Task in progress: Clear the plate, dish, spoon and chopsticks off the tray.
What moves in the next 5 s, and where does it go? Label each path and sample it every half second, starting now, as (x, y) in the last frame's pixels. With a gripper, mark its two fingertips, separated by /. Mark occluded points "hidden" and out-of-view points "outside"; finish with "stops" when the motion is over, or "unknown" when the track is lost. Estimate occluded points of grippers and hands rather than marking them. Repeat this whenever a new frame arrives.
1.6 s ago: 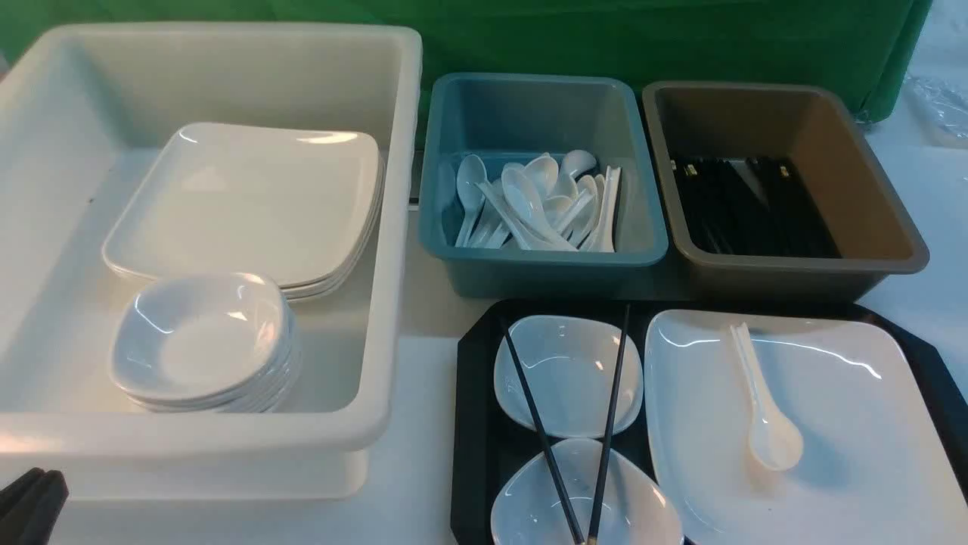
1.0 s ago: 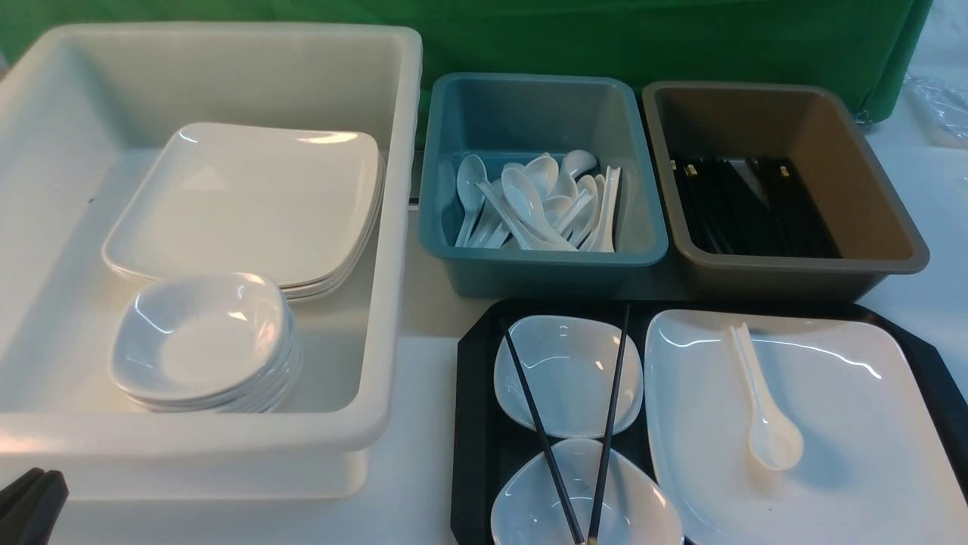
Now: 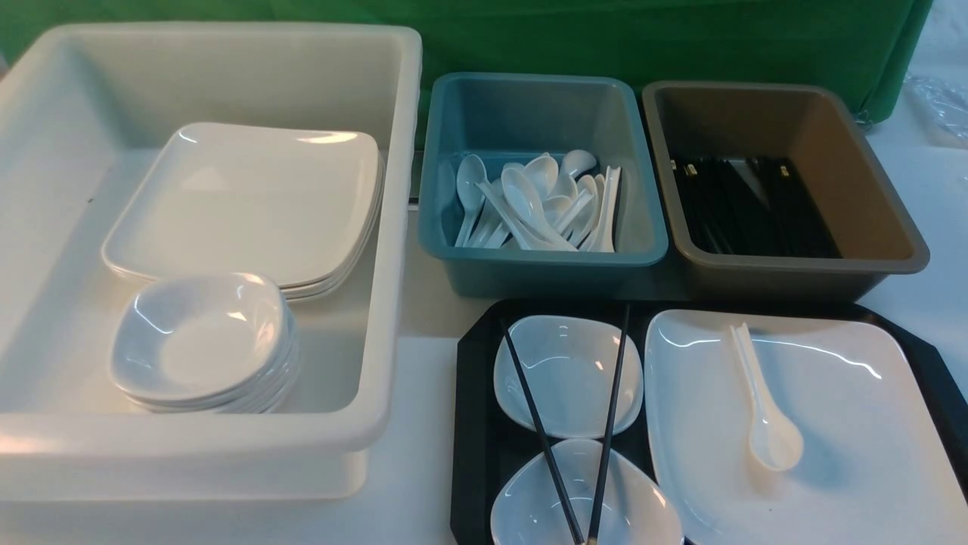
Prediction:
black chopstick: (541, 433) (541, 433) (541, 433) (541, 433) (541, 433) (541, 433) (541, 433) (541, 433) (541, 433) (548, 429) (572, 425)
black chopstick: (610, 428) (610, 428) (610, 428) (610, 428) (605, 428) (584, 427) (574, 426) (564, 425) (558, 425) (559, 424) (577, 424)
robot's left gripper: outside outside outside outside/(0, 325) outside/(2, 334) outside stops
robot's right gripper: outside outside outside (657, 405)/(711, 393) (557, 395)/(629, 382) (507, 407)/(579, 387) (507, 402)/(571, 382) (518, 392)/(554, 381) (510, 382)/(554, 369) (509, 395)/(553, 382) (530, 390)/(535, 389)

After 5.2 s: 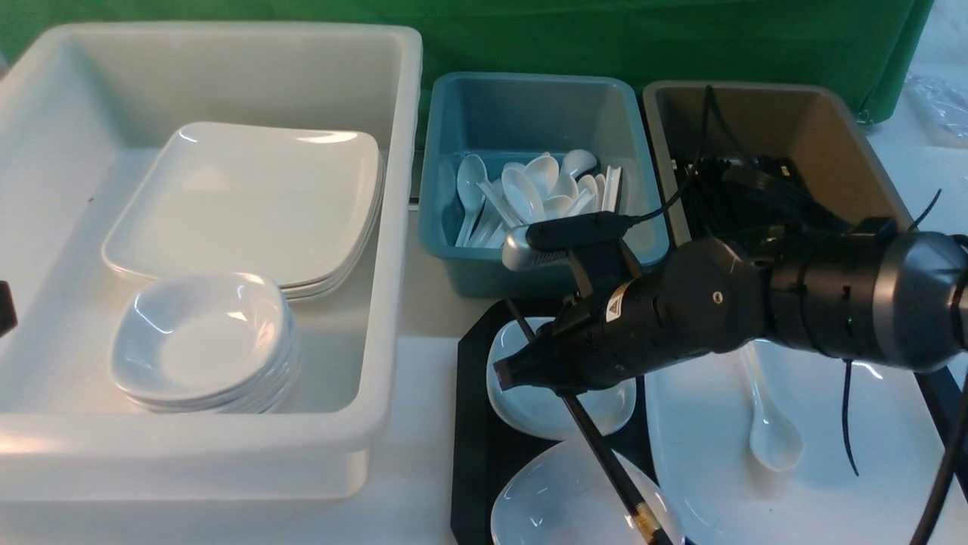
black chopstick: (585, 428) (679, 259) (788, 126) (779, 129) (774, 175) (771, 209) stops
black chopstick: (591, 427) (685, 256) (794, 126) (785, 129) (781, 175) (779, 209) stops
white soup spoon: (765, 403) (765, 403) (765, 403) (765, 403) (765, 403) (765, 403) (765, 403) (764, 391) (732, 261) (642, 109) (613, 170)
robot's left gripper: outside outside (334, 160)/(334, 160) (580, 264)/(580, 264) (578, 262)/(578, 262) (545, 232)/(546, 233) (512, 232)/(514, 233) (503, 256)/(504, 257) (512, 236)/(513, 237) (551, 133)/(552, 134) (543, 158)/(544, 159)
robot's right gripper: (532, 373)/(537, 372) (634, 196)/(640, 195) (764, 70)/(769, 70) (773, 65)/(778, 65) (732, 141)/(769, 144) (812, 239)/(821, 239) (718, 364)/(768, 357) (738, 364)/(746, 362) (710, 198)/(719, 197) (626, 58)/(637, 58) (602, 112)/(644, 110)

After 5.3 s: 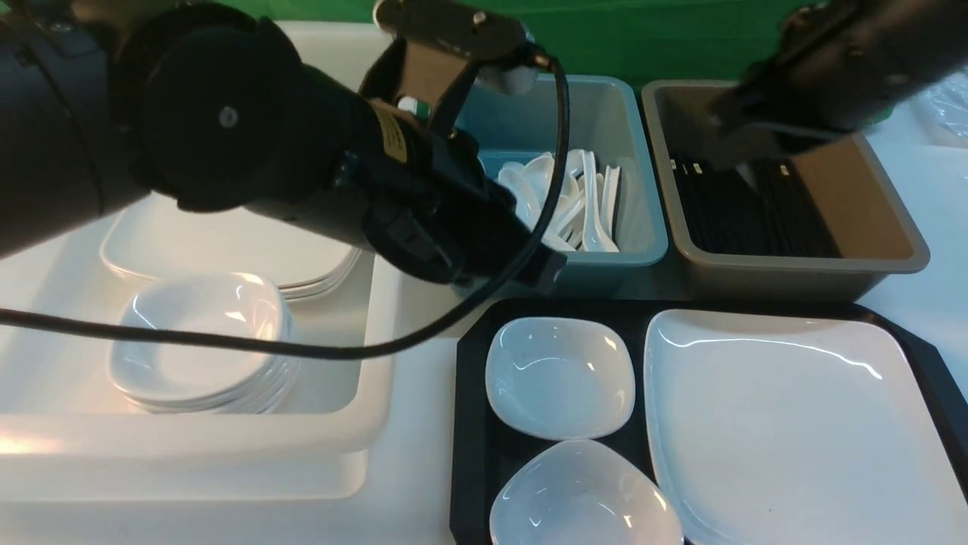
small white dish: (587, 512) (587, 512) (587, 512) (587, 512) (587, 512) (594, 516) (532, 416) (418, 288) (305, 200) (194, 276) (169, 313)
robot's left gripper: (508, 248)/(509, 249) (507, 418)/(508, 420) (542, 463)/(552, 473) (528, 440)/(570, 486) (527, 463)/(566, 503) (541, 474)/(556, 488) (557, 426)/(559, 428) (547, 342)/(550, 344) (155, 146)/(158, 146) (86, 275)/(88, 274) (78, 276)/(129, 272)
robot's right gripper: (719, 155)/(723, 154) (925, 445)/(928, 442) outside outside outside (966, 514)/outside (964, 506)/outside (964, 463)/(966, 459) (682, 281)/(684, 276) (441, 329)/(444, 324) (455, 342)/(458, 337)

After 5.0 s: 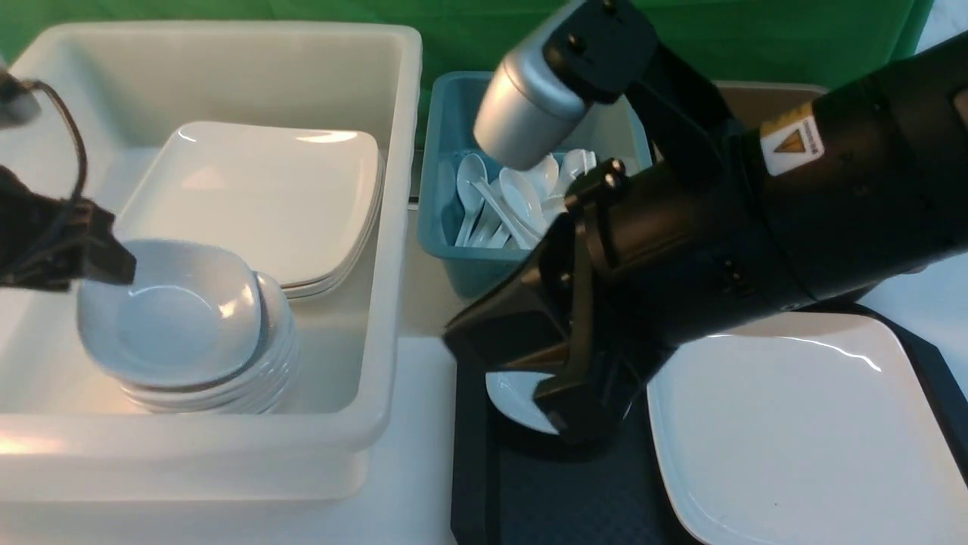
small white dish: (169, 313) (193, 328) (198, 332) (198, 332) hidden (198, 332) hidden (198, 332) stops
small white dish: (560, 372) (560, 372) (560, 372) (560, 372) (560, 371) (560, 366) (552, 345) (563, 335) (473, 114) (347, 131) (256, 251)
robot's left gripper: (78, 276)/(129, 272) (263, 121)/(278, 124) (615, 380)/(620, 386) (583, 370)/(605, 418) (590, 377)/(615, 433) (589, 388)/(607, 432) (590, 394)/(593, 402) (621, 355)/(622, 356) (575, 82)/(576, 84) (198, 122)/(200, 123) (237, 316)/(239, 318)
robot's right gripper: (455, 342)/(458, 337) (893, 251)/(898, 245) outside outside outside outside outside outside (961, 337)/(966, 334) (610, 257)/(615, 253) (509, 292)/(514, 289)

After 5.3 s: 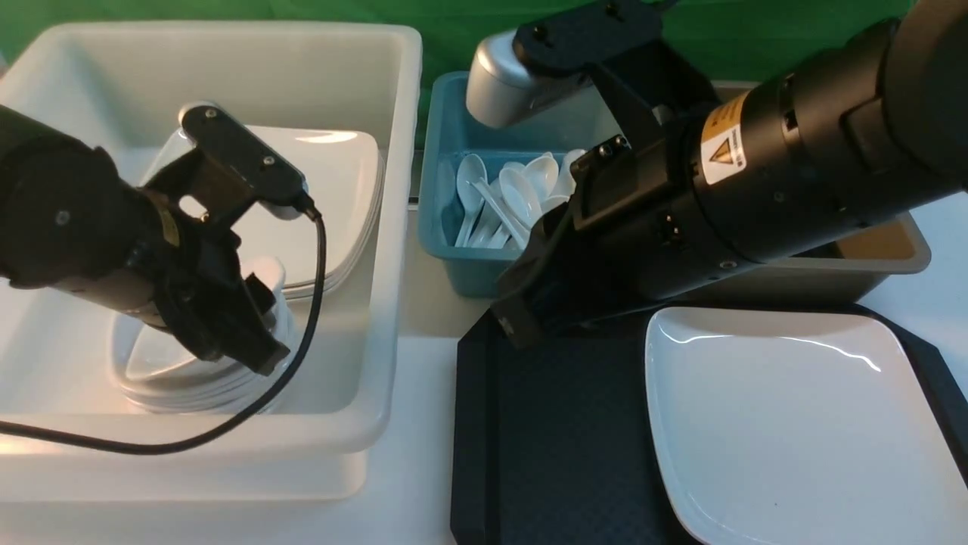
large white square plate: (803, 431) (803, 431) (803, 431) (803, 431) (805, 431) (816, 451) (749, 479) (700, 474) (693, 459) (755, 477) (755, 477)
black serving tray: (720, 442) (720, 442) (720, 442) (720, 442) (721, 442) (740, 443) stops
robot's left gripper: (234, 299)/(259, 322) (279, 146)/(349, 178) (655, 303)/(655, 303) (672, 378)/(713, 395) (638, 397)/(699, 414) (675, 408)/(682, 409) (595, 426)/(601, 427) (557, 419)/(562, 419) (547, 410)/(550, 410) (606, 415)/(608, 415) (606, 319)/(617, 319)
robot's right gripper: (510, 291)/(514, 288) (780, 209)/(784, 205) outside outside outside outside stops

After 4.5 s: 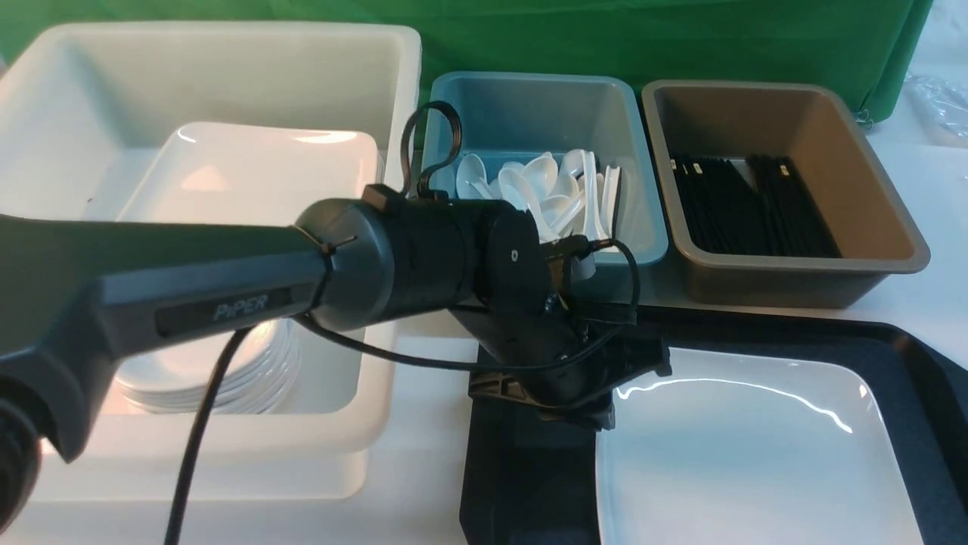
large white square plate: (755, 477) (755, 477) (755, 477) (763, 482) (760, 462) (736, 434) (709, 416) (685, 401) (667, 377) (653, 357) (651, 330)
robot's left gripper: (606, 415)/(608, 415) (606, 319)/(617, 319) (587, 360)/(648, 371) (629, 375)/(646, 380) (647, 343)/(655, 346) (647, 301)/(650, 303) (631, 271)/(634, 272) (621, 239)/(624, 240) (618, 206)/(620, 207) (620, 180)/(622, 181) (619, 155)/(621, 157)

